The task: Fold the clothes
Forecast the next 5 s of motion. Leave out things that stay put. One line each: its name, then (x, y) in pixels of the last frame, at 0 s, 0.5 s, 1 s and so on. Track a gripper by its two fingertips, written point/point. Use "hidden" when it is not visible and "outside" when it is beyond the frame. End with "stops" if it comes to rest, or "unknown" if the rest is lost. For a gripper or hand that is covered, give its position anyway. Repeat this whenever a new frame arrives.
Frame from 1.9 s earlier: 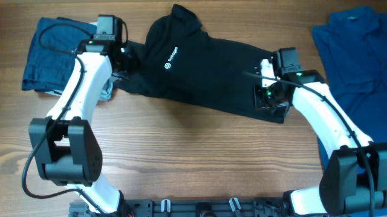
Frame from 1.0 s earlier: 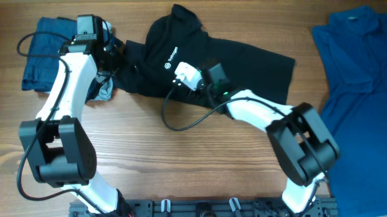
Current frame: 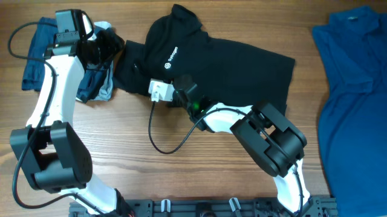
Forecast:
robot's left gripper: (107, 55)/(123, 41) (108, 63)/(125, 49) (108, 66)/(126, 50) stops
robot's right gripper: (163, 81)/(163, 80) (174, 68)/(177, 64) (190, 63)/(198, 56) (186, 82)/(192, 74) (192, 81)/(192, 81) (208, 76)/(217, 67) (215, 83)/(225, 75) (242, 82)/(257, 75) (251, 97)/(269, 90) (262, 86)/(283, 78) (256, 103)/(275, 100)

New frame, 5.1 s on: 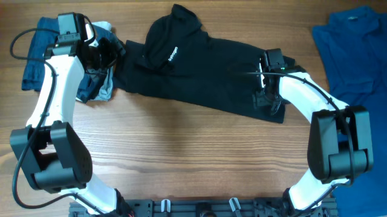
black polo shirt: (204, 69) (204, 69) (204, 69) (205, 69) (208, 70) (215, 71) (219, 71) stops
robot's left gripper: (107, 67)/(127, 50) (129, 61)/(151, 53) (130, 61)/(154, 56) (129, 61)/(155, 56) (130, 61)/(155, 56) (157, 74)/(157, 74) (164, 77)/(164, 77) (167, 56)/(167, 56) (173, 84)/(173, 84) (175, 69)/(175, 69) outside
robot's right gripper: (260, 102)/(280, 99) (270, 85)/(288, 82) (275, 110)/(285, 114) (275, 115)/(286, 121) (302, 113)/(302, 113) (291, 82)/(306, 89) (288, 81)/(303, 87) (289, 81)/(305, 86) (289, 81)/(305, 86) (289, 81)/(305, 86) (299, 47)/(321, 52)

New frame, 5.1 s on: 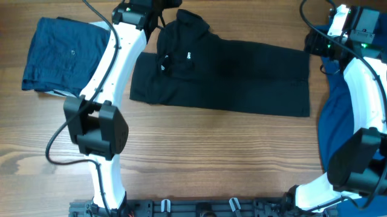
black polo shirt: (219, 71) (219, 71) (219, 71) (219, 71) (219, 71) (219, 71) (219, 71) (219, 71) (218, 71) (216, 78) (218, 85)
robot's left gripper: outside (170, 5)/(188, 4) (173, 17)/(190, 20) (177, 12)/(186, 14) (179, 17)/(184, 18) outside (173, 11)/(190, 19) (183, 18)/(186, 20) (182, 13)/(182, 13) (166, 41)/(166, 41) (153, 68)/(153, 68)
robot's right gripper: (307, 38)/(330, 42) (298, 52)/(319, 55) (297, 52)/(319, 55) (298, 48)/(319, 50) (301, 50)/(301, 51) (302, 47)/(305, 47) (301, 47)/(305, 47) (301, 47)/(305, 47) (301, 48)/(301, 48) (307, 65)/(307, 65) (301, 83)/(301, 83)

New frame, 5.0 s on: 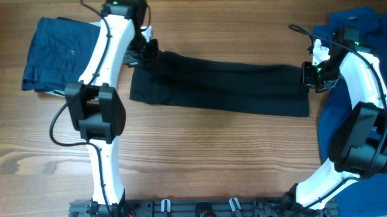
robot's left gripper: (153, 68)/(153, 68) (146, 85)/(147, 85) (150, 52)/(154, 51) (171, 91)/(172, 91) (175, 51)/(178, 51) (198, 62)/(200, 62) (199, 54)/(199, 54) (200, 54)/(201, 54) (209, 65)/(210, 65) (177, 43)/(178, 43) (170, 71)/(171, 71)
robot's right gripper: (301, 83)/(301, 83) (299, 95)/(301, 95) (289, 73)/(291, 73) (274, 103)/(274, 103) (264, 74)/(265, 74) (240, 75)/(240, 75) (246, 65)/(247, 65) (264, 71)/(265, 71) (281, 82)/(282, 82) (294, 80)/(297, 81) (254, 88)/(259, 88)

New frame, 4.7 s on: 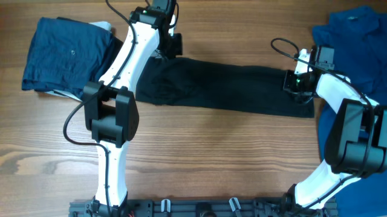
robot's left gripper: (173, 55)/(174, 55) (165, 69)/(166, 69) (164, 68)/(164, 68) (164, 68)/(164, 68) (163, 68)/(163, 68) (114, 29)/(139, 22) (70, 47)/(100, 33) (70, 47)/(100, 33) (126, 39)/(128, 38) (171, 74)/(171, 74) (159, 47)/(161, 46)
robot's right gripper: (280, 83)/(287, 85) (248, 94)/(254, 92) (270, 79)/(277, 79) (304, 73)/(312, 74) (295, 92)/(298, 93) (217, 72)/(225, 65) (193, 82)/(197, 77) (193, 92)/(194, 90) (234, 80)/(238, 79) (299, 88)/(304, 89) (307, 85)/(324, 91)

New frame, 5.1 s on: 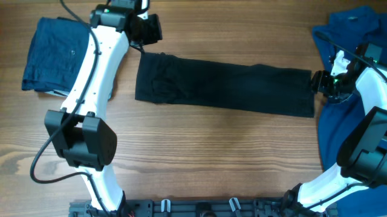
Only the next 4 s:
black polo shirt: (223, 85) (222, 85) (227, 82) (209, 79) (204, 80) (200, 80) stops
robot's left gripper: (152, 35)/(156, 35) (120, 36)/(129, 34) (104, 44)/(111, 42) (74, 56)/(81, 53) (80, 55)/(85, 52) (88, 53)/(89, 52) (88, 54)/(89, 53) (116, 53)/(123, 49) (125, 52)/(133, 50)
robot's right gripper: (308, 87)/(325, 93) (300, 96)/(312, 100) (315, 78)/(316, 78) (244, 63)/(245, 63) (213, 56)/(224, 54) (230, 72)/(231, 72) (209, 54)/(219, 51) (255, 75)/(266, 76) (248, 82)/(248, 82)

